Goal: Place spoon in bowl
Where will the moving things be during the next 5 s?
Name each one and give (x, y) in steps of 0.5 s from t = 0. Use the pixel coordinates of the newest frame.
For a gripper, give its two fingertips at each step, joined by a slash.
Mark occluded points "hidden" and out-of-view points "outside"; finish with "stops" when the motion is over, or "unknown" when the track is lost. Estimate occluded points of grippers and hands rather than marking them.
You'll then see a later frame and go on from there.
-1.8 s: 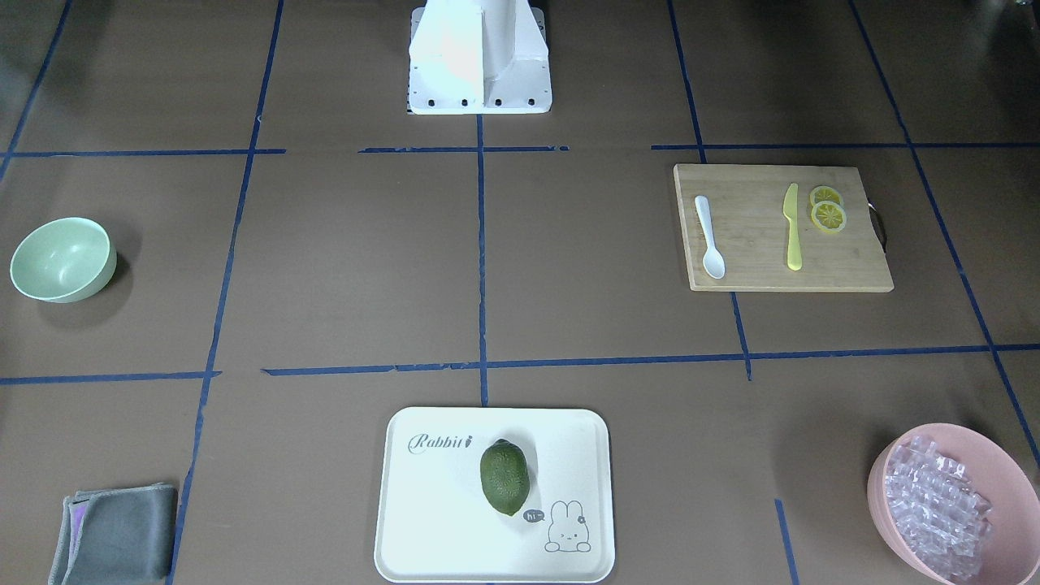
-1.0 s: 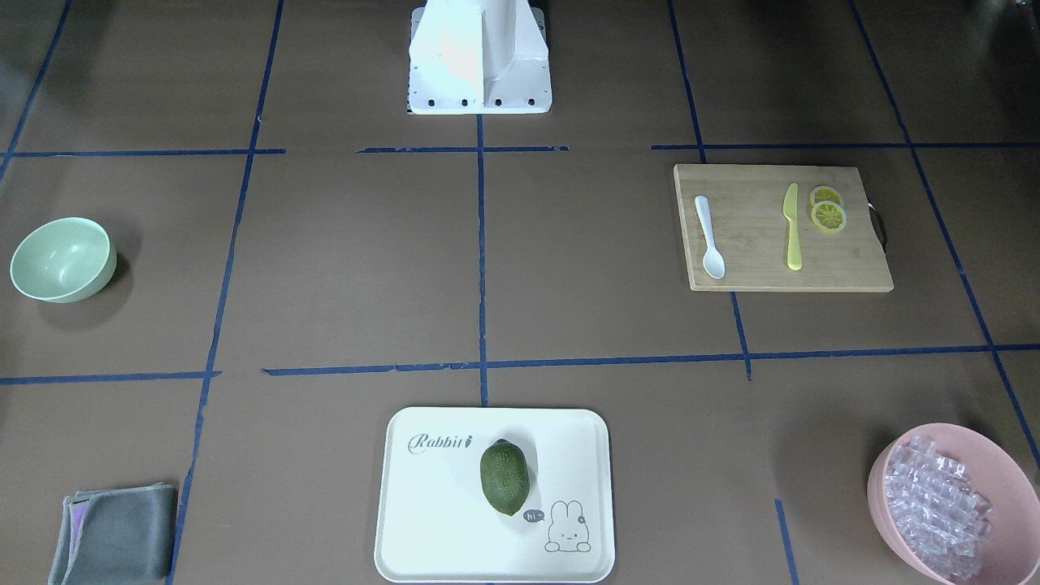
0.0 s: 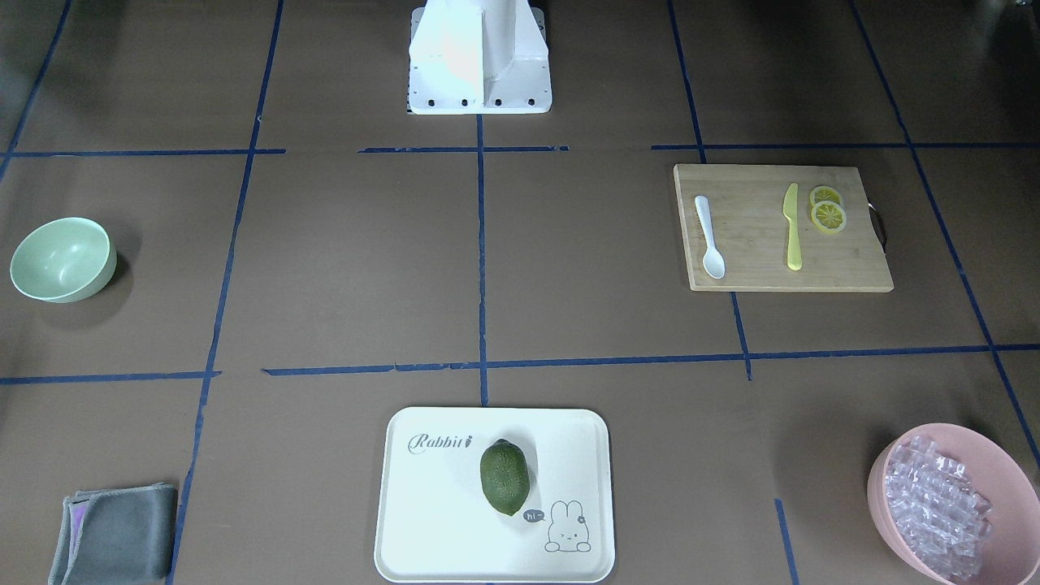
mint green bowl: (63, 260) (63, 260) (63, 260) (63, 260) (63, 260) (61, 247) (59, 230) (183, 224) (331, 220) (473, 217) (480, 228)
robot's right gripper: outside outside (16, 244)/outside (62, 254)/(9, 258) (62, 256)/(14, 259) (48, 261)/(37, 261) (33, 238)/(31, 238) (123, 222)/(121, 222) (316, 209)/(314, 209) (435, 216)/(433, 216) (453, 230)/(451, 230)

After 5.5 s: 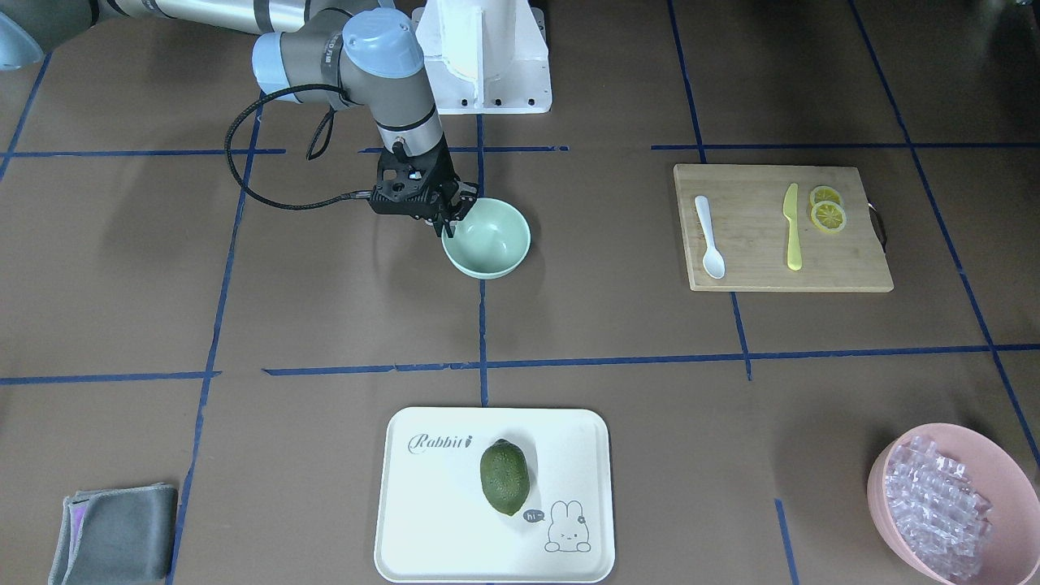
robot's left gripper: outside outside outside (974, 202)/(911, 192) (833, 218)/(775, 216) (763, 222)/(710, 224) (738, 238)/(689, 240) (737, 241)/(693, 244) stops
robot's right gripper: (453, 232)/(447, 232) (466, 229)/(430, 229) (422, 230)/(363, 224) (330, 234)/(264, 234) (178, 247)/(105, 256) (38, 230)/outside (3, 218)/outside stops

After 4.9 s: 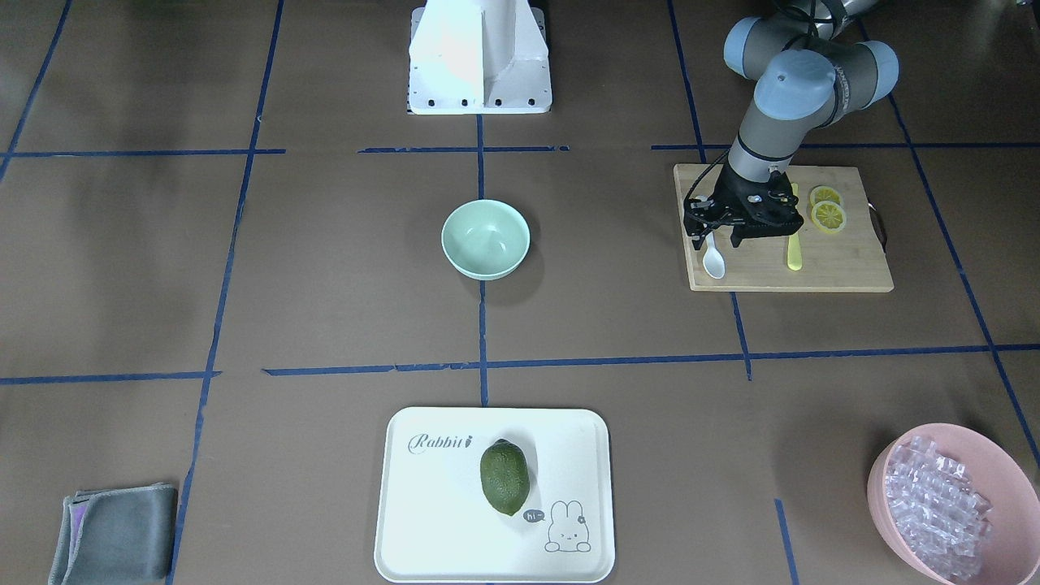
white plastic spoon: (710, 239) (710, 239) (710, 239) (710, 239) (701, 228) (691, 215) (670, 204) (564, 198) (502, 200) (493, 211) (485, 222)
robot's left gripper: (732, 246)/(697, 248) (733, 246)/(697, 249) (731, 247)/(698, 249) (727, 246)/(698, 248) (712, 241)/(703, 242) (708, 223)/(700, 223) (673, 207)/(664, 207) (552, 199)/(543, 201) (491, 190)/(483, 191) (487, 197)/(479, 199) (490, 210)/(473, 213)

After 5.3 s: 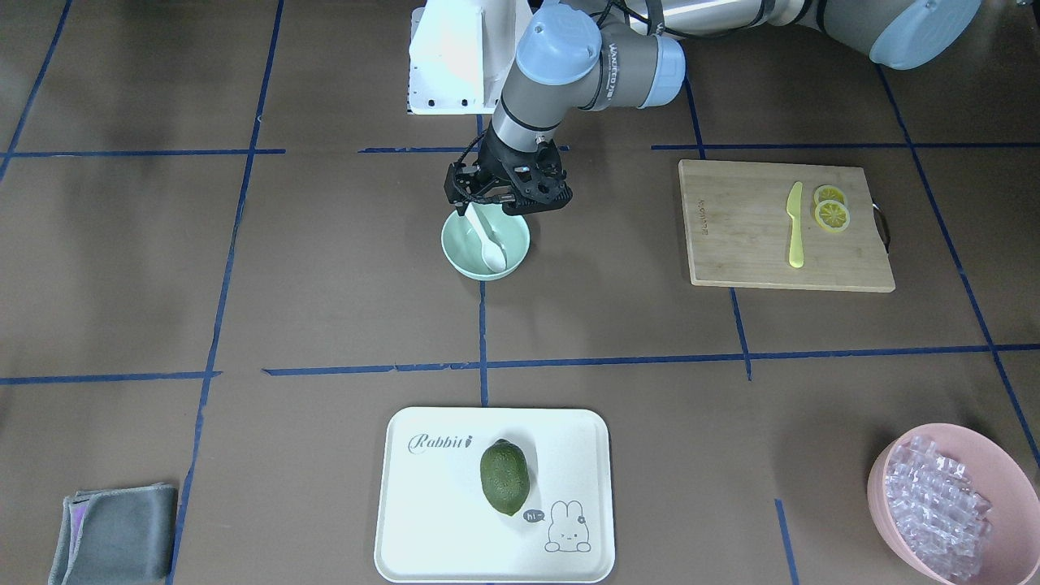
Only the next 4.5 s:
robot's left gripper: (504, 207)/(462, 212) (581, 207)/(525, 212) (744, 224)/(682, 224) (953, 227)/(889, 222) outside/(1032, 225) outside outside stops

